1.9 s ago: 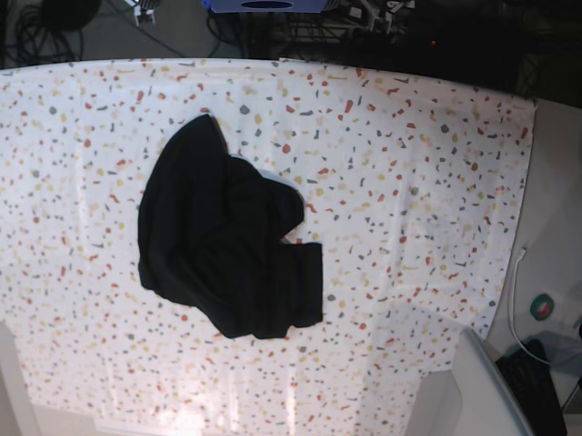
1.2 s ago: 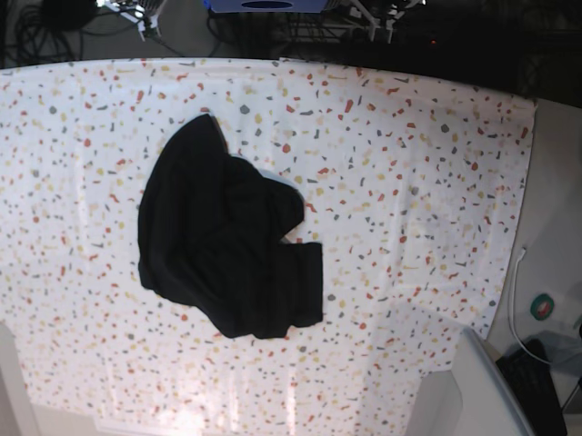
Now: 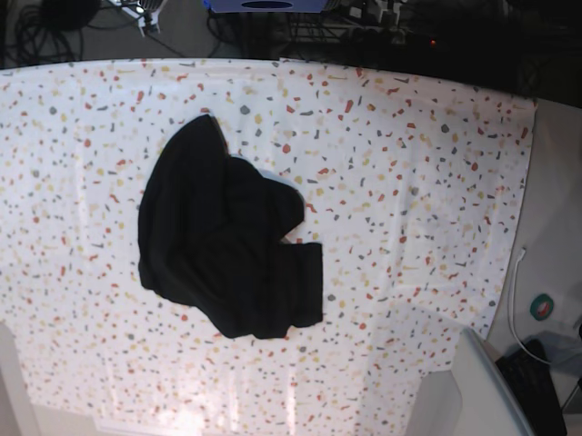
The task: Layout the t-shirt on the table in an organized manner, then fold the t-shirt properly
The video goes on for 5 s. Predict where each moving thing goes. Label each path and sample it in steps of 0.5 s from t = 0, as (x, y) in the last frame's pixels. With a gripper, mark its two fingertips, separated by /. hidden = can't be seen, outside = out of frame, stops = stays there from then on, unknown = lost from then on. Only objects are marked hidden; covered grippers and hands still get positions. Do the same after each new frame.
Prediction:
black t-shirt: (226, 240) (226, 240) (226, 240) (226, 240) (226, 240) (225, 241) (222, 245) (219, 252) (197, 245) (184, 238) (182, 237)
robot's left gripper: outside outside outside (440, 45)/(440, 45) (428, 153)/(423, 152) (445, 176)/(441, 176) (353, 199)/(352, 199) (307, 201)/(307, 201) (425, 182)/(425, 182) (443, 163)/(430, 160) (501, 157)/(500, 157)
robot's right gripper: outside outside outside (69, 89)/(68, 89) (203, 197)/(187, 200) (247, 220)/(217, 227) (134, 228)/(133, 228) (30, 267)/(30, 267) (65, 165)/(64, 165) (41, 128)/(27, 125) (168, 229)/(138, 234)

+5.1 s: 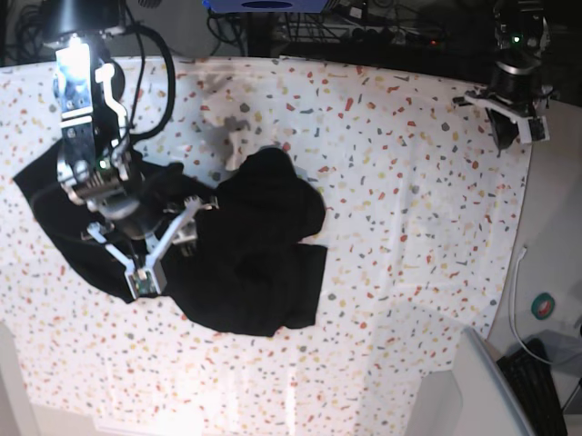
black t-shirt: (182, 237) (182, 237) (182, 237) (187, 221) (193, 206) (197, 193) (196, 188) (196, 183) stops
robot's left gripper: (506, 146)/(505, 146) (519, 123)/(518, 124) (524, 134)/(524, 134) (447, 176)/(446, 176) (336, 160)/(314, 153) (319, 122)/(308, 118) (410, 178)/(410, 178) (357, 201)/(356, 201) (295, 190)/(250, 167) (276, 153)/(263, 147) (276, 144)/(243, 130)
robot's right gripper: (186, 255)/(155, 260) (240, 272)/(212, 275) (246, 237)/(246, 237) (280, 108)/(279, 109) (111, 216)/(78, 216) (74, 235)/(46, 228) (64, 188)/(63, 188) (66, 195)/(65, 194) (66, 196)/(65, 196) (66, 190)/(65, 190) (67, 188)/(66, 188)

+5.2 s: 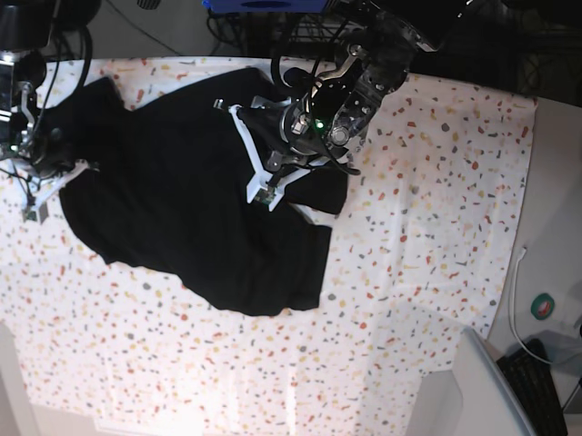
black t-shirt: (196, 183) (198, 181) (199, 180) (199, 180) (202, 181) (219, 202) (211, 304) (165, 335) (195, 255) (207, 239) (207, 237)
robot's left gripper: (262, 143)/(248, 137) (339, 165)/(339, 165) (279, 133)/(251, 120) (280, 123)/(257, 112) (293, 122)/(280, 118) (331, 190)/(330, 190) outside (328, 408)/(327, 408) (351, 175)/(350, 175) (365, 152)/(357, 152) (408, 177)/(373, 182)
robot's right gripper: (67, 186)/(66, 186) (74, 167)/(73, 166) (75, 175)/(74, 174) (75, 174)/(74, 174) (75, 174)/(74, 174) (102, 162)/(100, 162) (10, 360)/(9, 360) outside (36, 159)/(35, 159) (50, 137)/(36, 129) (45, 174)/(27, 166)

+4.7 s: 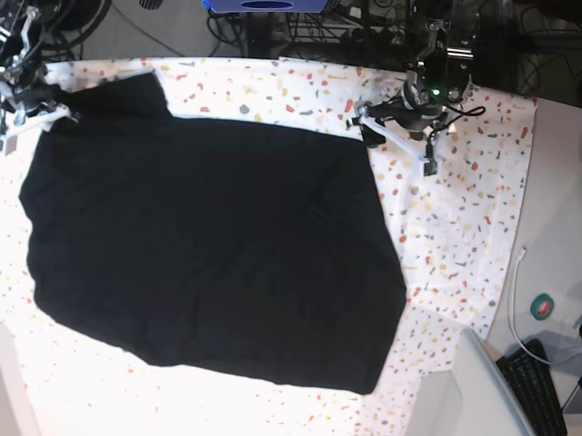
black t-shirt: (207, 237) (207, 237) (207, 246) (210, 247) (212, 247) (217, 246) (229, 232) (224, 213) (223, 209) (223, 209) (227, 206)
robot's left gripper: (409, 138)/(371, 144) (327, 211)/(327, 211) (332, 211)/(332, 211) (438, 166)/(438, 166) (358, 226)/(358, 226) (388, 211)/(388, 211) (466, 136)/(466, 136) (434, 190)/(433, 190) (477, 135)/(458, 143) (465, 124)/(428, 138) (436, 148)/(432, 149)
robot's right gripper: (52, 133)/(37, 124) (76, 197)/(76, 197) (85, 202)/(85, 202) (82, 201)/(82, 201) (82, 201)/(82, 201) (82, 201)/(82, 201) (82, 201)/(82, 201) (83, 170)/(83, 170) (57, 173)/(35, 168) (66, 152)/(44, 144) (61, 172)/(42, 165)

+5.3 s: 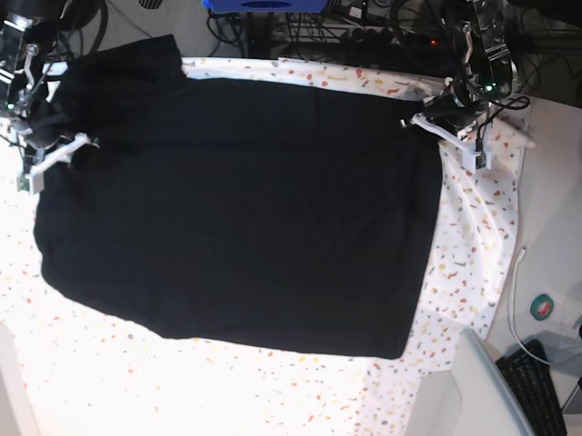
black t-shirt: (232, 203) (228, 219) (225, 236) (226, 231) (227, 226) (227, 226) (238, 214) (241, 230) (240, 247) (239, 252) (240, 255)
robot's left gripper: (425, 137)/(424, 137) (435, 158)/(433, 159) (423, 203)/(422, 203) (427, 153)/(425, 153) (441, 154)/(440, 155) (440, 155)/(439, 155) (449, 139)/(448, 139) (451, 152)/(450, 153) (460, 200)/(459, 201) (462, 208)/(461, 209) (452, 219)/(450, 219)
robot's right gripper: (76, 169)/(64, 166) (71, 199)/(70, 199) (70, 242)/(69, 242) (59, 237)/(49, 235) (43, 155)/(15, 142) (67, 129)/(42, 115) (68, 97)/(67, 97) (53, 150)/(52, 150) (59, 217)/(59, 217) (61, 249)/(61, 248) (68, 261)/(68, 261)

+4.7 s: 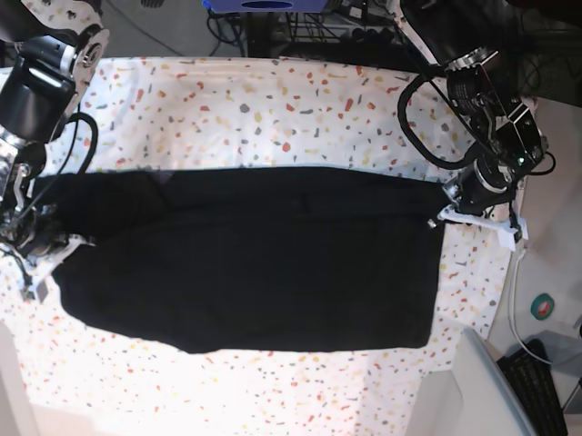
black t-shirt: (239, 254) (240, 256) (241, 257) (242, 258) (242, 258) (240, 271) (236, 302) (233, 334) (215, 388) (204, 381) (216, 244)
robot's left gripper: (454, 217)/(453, 218) (450, 228)/(449, 228) (485, 233)/(456, 260) (459, 174)/(436, 199) (447, 188)/(428, 214) (447, 193)/(446, 194) (452, 214)/(451, 215) (449, 389)/(447, 390) outside (442, 403)/(441, 405) (439, 202)/(437, 203)
robot's right gripper: (68, 256)/(68, 255) (67, 267)/(66, 267) (43, 264)/(20, 255) (53, 177)/(38, 163) (57, 200)/(49, 182) (44, 176)/(44, 175) (25, 186)/(24, 186) outside outside outside (15, 150)/(14, 149)

